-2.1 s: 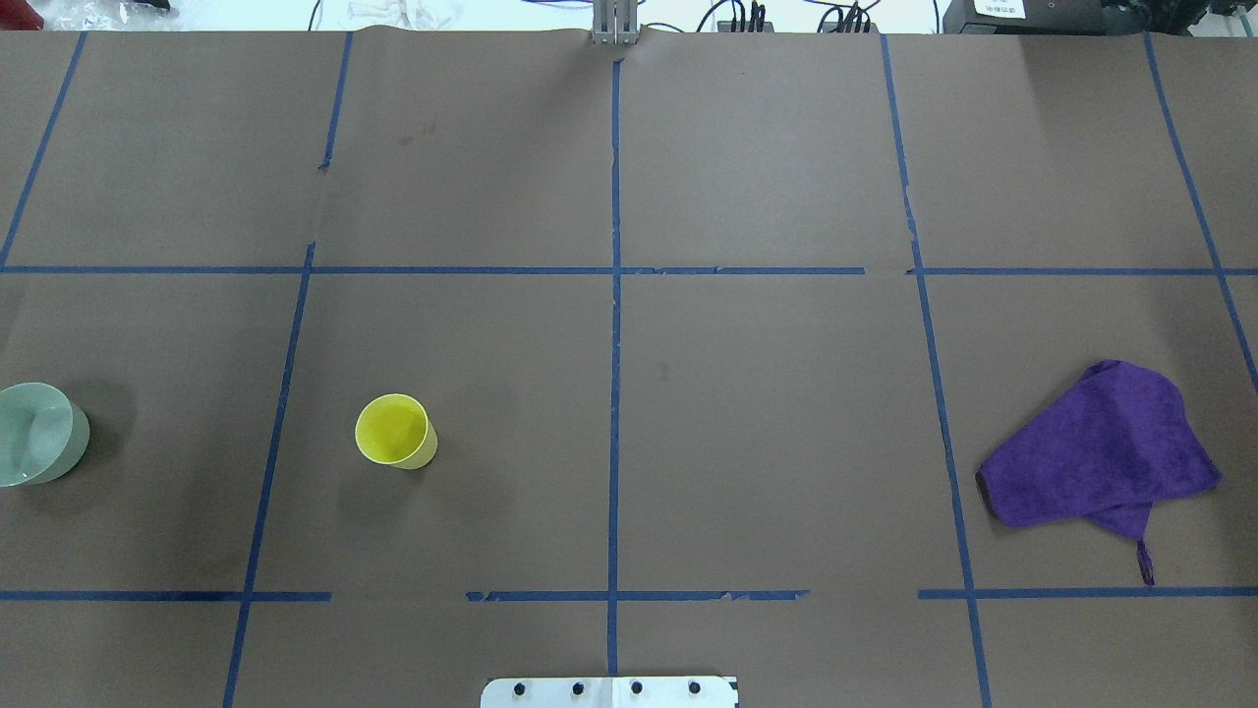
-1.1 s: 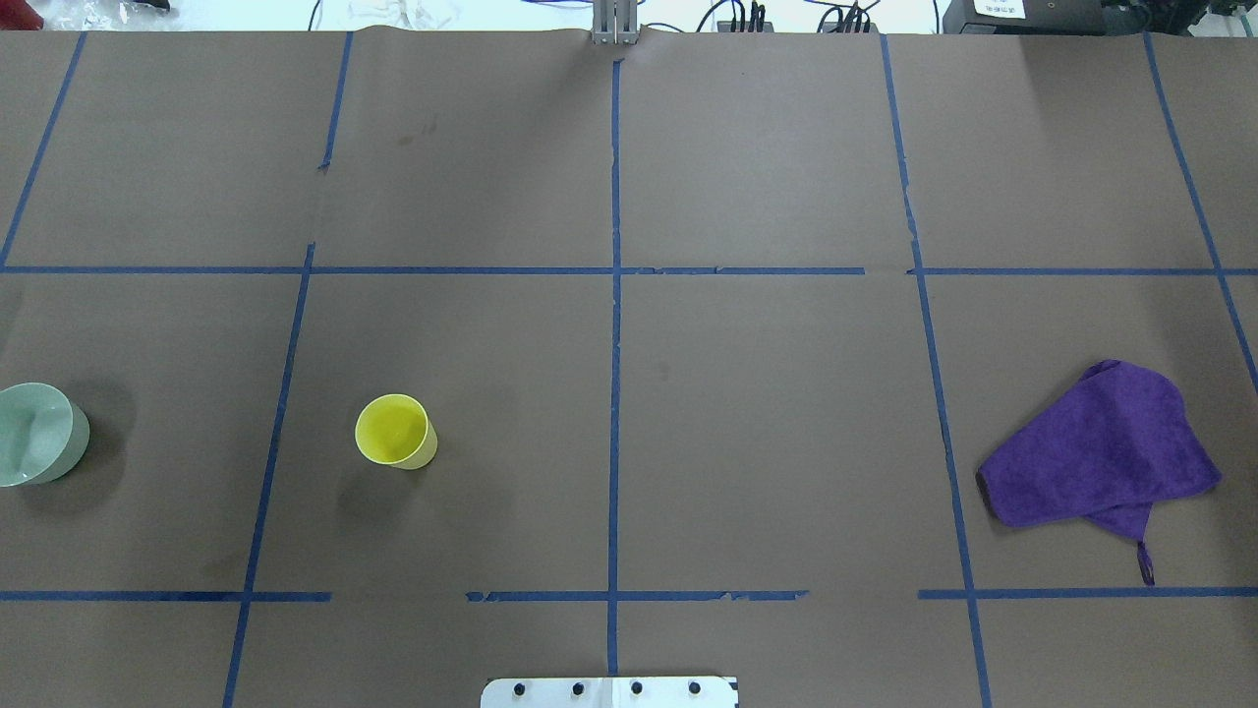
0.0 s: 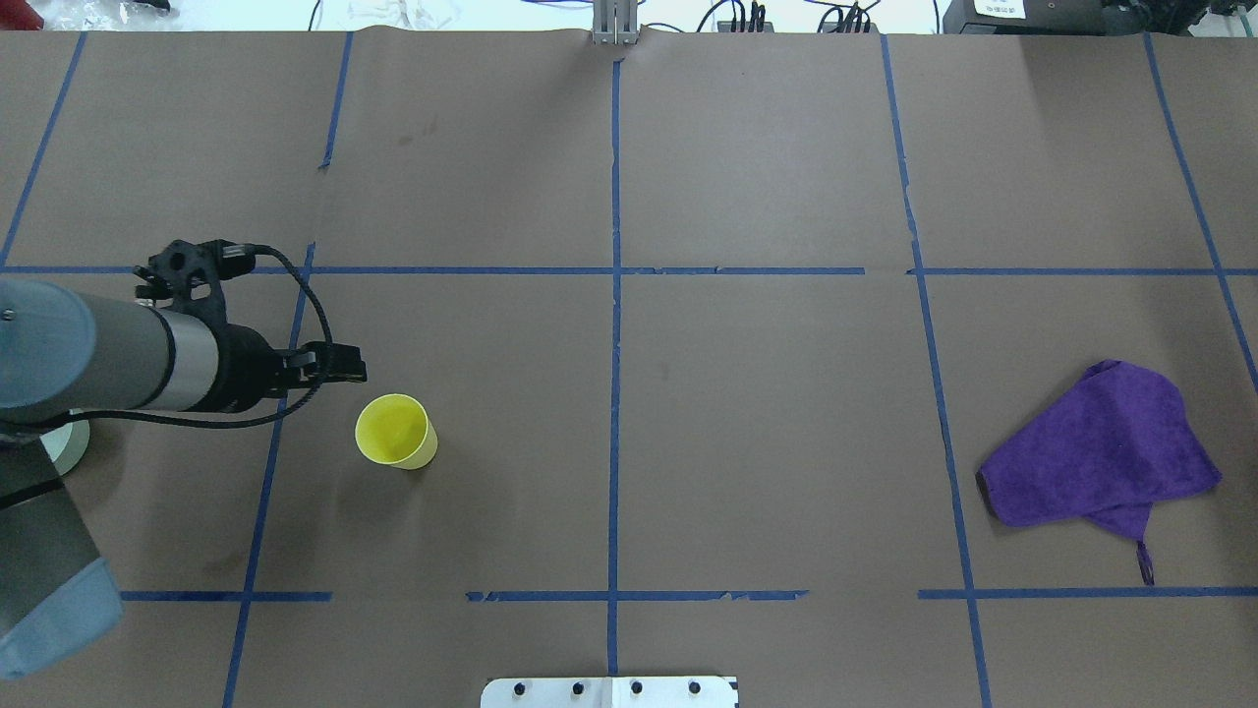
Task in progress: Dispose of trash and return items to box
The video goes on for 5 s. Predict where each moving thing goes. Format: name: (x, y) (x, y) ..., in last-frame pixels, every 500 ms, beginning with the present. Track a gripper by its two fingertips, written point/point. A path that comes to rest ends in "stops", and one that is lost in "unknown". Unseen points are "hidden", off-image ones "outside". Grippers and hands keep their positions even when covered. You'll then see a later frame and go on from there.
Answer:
yellow plastic cup: (395, 431) (395, 431) (395, 431) (399, 431) (402, 424) (373, 372) (309, 297) (212, 223) (71, 179) (4, 167) hidden
purple cloth: (1103, 454) (1103, 454) (1103, 454) (1103, 454) (1103, 454) (1103, 454) (1103, 454) (1103, 454) (1103, 454) (1104, 446) (1113, 406)
robot's left gripper: (283, 383)/(355, 369) (328, 406)/(403, 394) (339, 427)/(412, 418) (345, 439)/(409, 432) (376, 433)/(380, 432) (345, 377)/(347, 377) (286, 306)/(289, 306) (183, 226)/(185, 226) (21, 172)/(24, 172) outside outside
robot's right gripper: outside outside outside outside outside outside (1165, 290)/(1236, 299) (1100, 357)/(1170, 363) (1090, 392)/(1161, 397) (1105, 396)/(1135, 398) (1125, 379)/(1127, 379)

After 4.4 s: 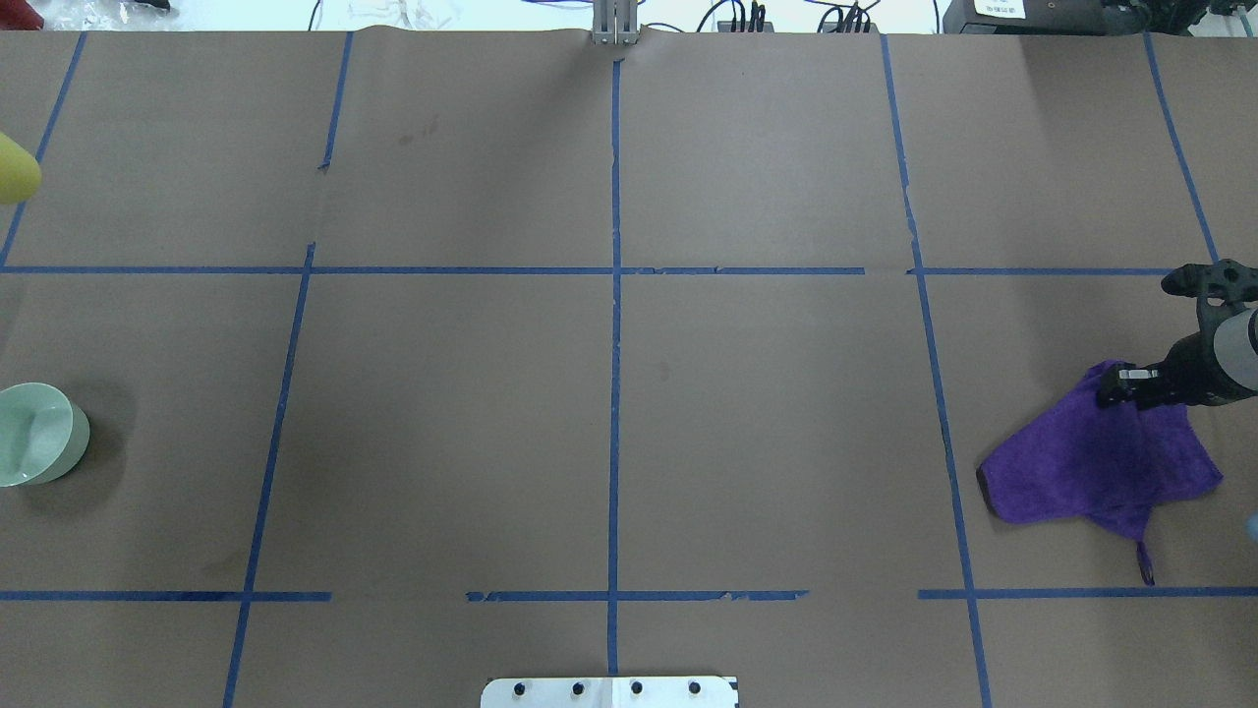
purple cloth: (1103, 454) (1112, 414) (1120, 373) (1145, 349) (1183, 339) (1221, 329) (1246, 332) hidden hidden hidden hidden
robot's right gripper: (1099, 396)/(1145, 399) (1123, 385)/(1125, 385) (1160, 335)/(1161, 336) (1221, 293)/(1222, 294) outside outside outside outside outside outside outside

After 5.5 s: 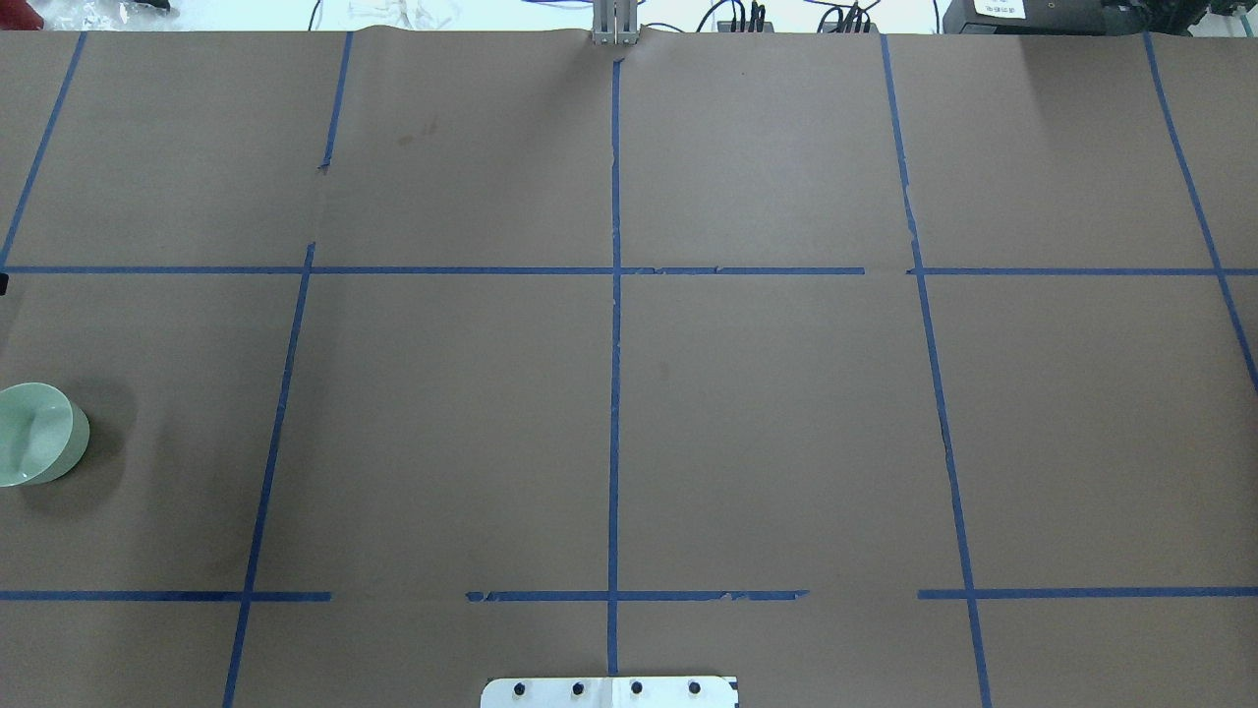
robot's left gripper: outside/(4, 285) outside/(36, 303) outside/(39, 349) outside outside/(9, 437) outside/(18, 449) (8, 439)/(10, 439) outside outside outside outside

